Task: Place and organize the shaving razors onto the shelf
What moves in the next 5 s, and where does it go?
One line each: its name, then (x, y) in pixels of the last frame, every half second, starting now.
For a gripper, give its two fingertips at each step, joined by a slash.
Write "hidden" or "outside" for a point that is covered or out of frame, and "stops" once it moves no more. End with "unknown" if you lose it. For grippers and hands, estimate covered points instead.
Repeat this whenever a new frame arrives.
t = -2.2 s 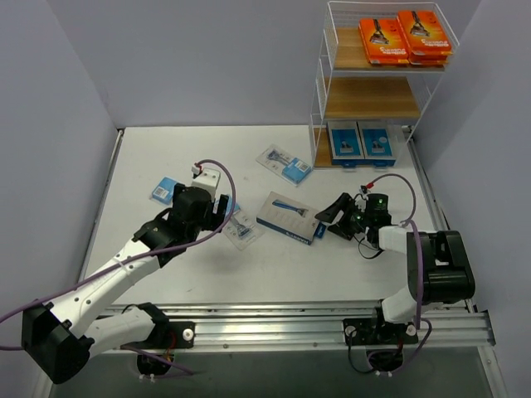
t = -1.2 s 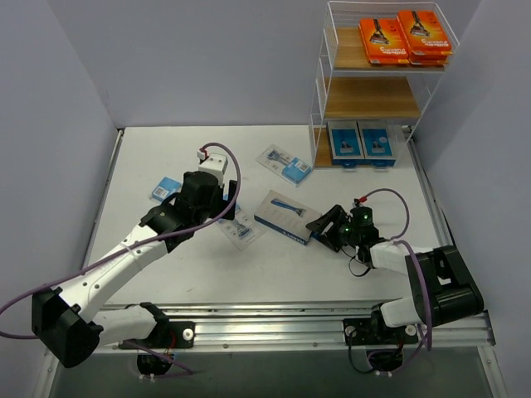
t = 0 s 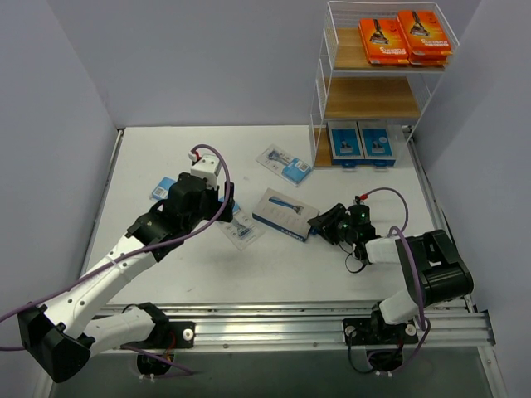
grey and blue Harry's razor box: (285, 215) (285, 215) (291, 217) (313, 214) (326, 209) (335, 207) (342, 206) (346, 202) (355, 196) (368, 190) (375, 193)
robot's right gripper: (310, 223)/(315, 229) (310, 223)/(313, 227) (313, 226)/(316, 230) (336, 222)/(339, 226) (350, 215)/(353, 220) (358, 210)/(360, 214) (366, 211)/(368, 215) (373, 200)/(374, 202) (373, 198)/(373, 199) (381, 173)/(382, 175) (381, 175)/(381, 177)

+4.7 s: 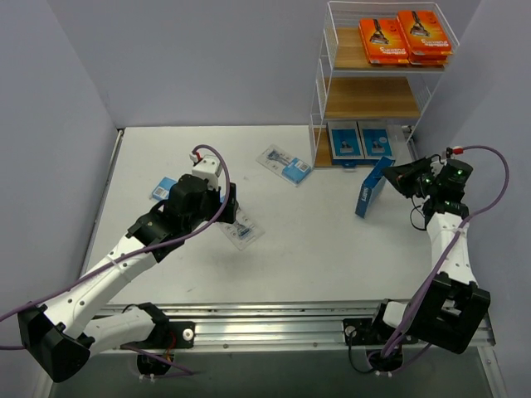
grey and blue Harry's razor box: (374, 187) (376, 198) (378, 205) (382, 206) (384, 207) (385, 207) (385, 207) (383, 206) stops
robot's right gripper: (383, 169)/(383, 171) (381, 180)/(382, 181) (384, 186)/(386, 187) (394, 190)/(396, 191) (396, 191)/(400, 193) (398, 191)/(401, 193) (402, 190)/(406, 193) (396, 187)/(400, 189) (391, 187)/(395, 189) stops

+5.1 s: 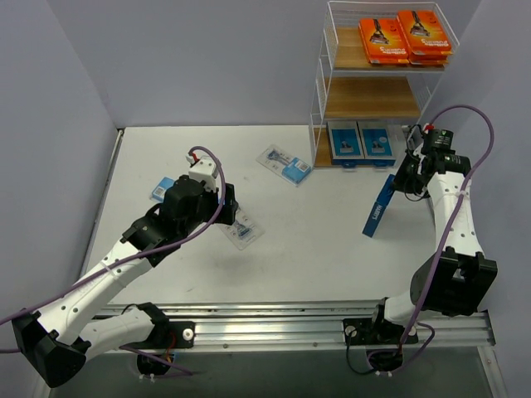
grey and blue Harry's razor box: (379, 206) (361, 184) (361, 167) (360, 149) (357, 146) (356, 148) (358, 152) (359, 157) (362, 157) (366, 153) (380, 152)
robot's right gripper: (389, 186)/(391, 188) (374, 166)/(375, 168) (370, 154)/(371, 155) (376, 138)/(376, 140) (374, 136)/(374, 137) (370, 139)/(370, 140) (376, 140)/(376, 142) (386, 159)/(385, 160) (390, 169)/(389, 170) stops

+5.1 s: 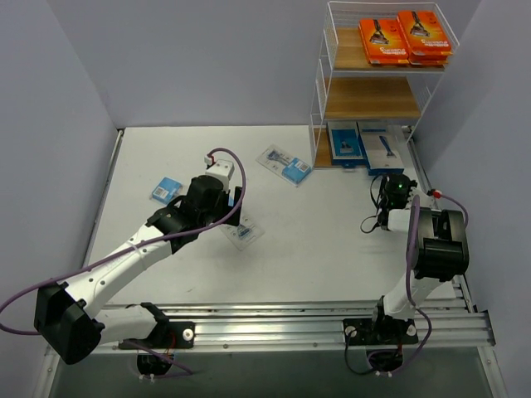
grey and blue Harry's razor box: (382, 152) (383, 148) (381, 140) (380, 138) stops
robot's left gripper: (212, 202)/(239, 209) (213, 203)/(240, 210) (214, 205)/(241, 212) (215, 206)/(241, 213) (216, 207)/(242, 214) (216, 207)/(242, 214) (214, 206)/(240, 214) (211, 203)/(237, 211) (192, 194)/(221, 201) (175, 190)/(206, 193) (163, 188)/(197, 187)
robot's right gripper: (391, 173)/(390, 175) (391, 170)/(391, 172) (388, 163)/(387, 165) (386, 159)/(386, 161) (385, 156)/(385, 158) (386, 155)/(384, 164) (392, 149)/(390, 160) (384, 155)/(386, 167) (324, 187)/(334, 194) (268, 205)/(280, 203) (233, 220)/(246, 214)

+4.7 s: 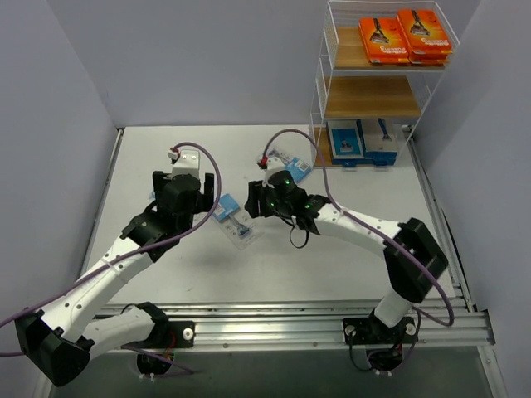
clear and blue razor blister pack: (235, 221) (235, 221) (236, 220) (249, 217) (280, 211) (294, 208) (280, 212) (265, 217) (257, 220) (245, 212) (227, 202)
robot's left gripper: (172, 189)/(204, 191) (164, 188)/(197, 187) (166, 188)/(200, 188) (169, 188)/(202, 189) (181, 191)/(213, 193) (212, 195)/(240, 203) (235, 202)/(257, 212) (241, 202)/(262, 213) (246, 206)/(257, 211) (250, 209)/(255, 212) (221, 195)/(227, 195)
robot's right gripper: (247, 207)/(260, 203) (233, 223)/(246, 216) (235, 225)/(243, 221) (239, 225)/(243, 223) (271, 217)/(276, 216) (293, 209)/(298, 209) (278, 213)/(283, 213) (261, 225)/(265, 224) (255, 225)/(259, 224) (251, 224)/(256, 223) (253, 223)/(268, 221)

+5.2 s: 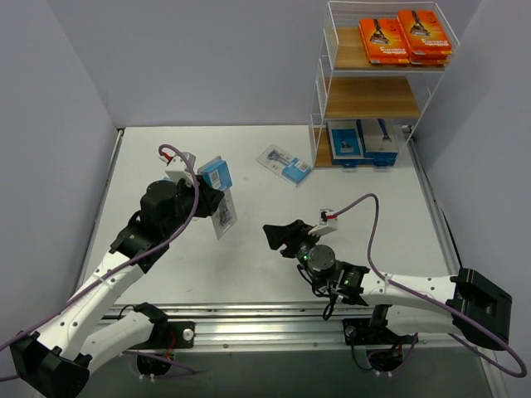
clear and blue razor blister pack: (218, 197) (228, 198) (239, 200) (237, 204) (235, 208) (235, 208) (240, 209) (265, 210) (293, 212) (304, 214) (313, 215)
robot's left gripper: (216, 191)/(222, 192) (230, 192)/(235, 192) (236, 196)/(239, 196) (233, 199)/(235, 198) (228, 203)/(230, 201) (228, 202)/(228, 199) (230, 207)/(232, 199) (226, 212)/(233, 200) (208, 206)/(225, 194) (218, 187)/(236, 176) (228, 188)/(248, 184)
robot's right gripper: (265, 226)/(277, 229) (258, 225)/(267, 232) (253, 231)/(262, 236) (250, 235)/(256, 237) (250, 236)/(254, 237) (250, 235)/(252, 235) (256, 234)/(257, 234) (270, 236)/(271, 236) (305, 213)/(305, 213) (323, 212)/(323, 213) (322, 209)/(322, 210)

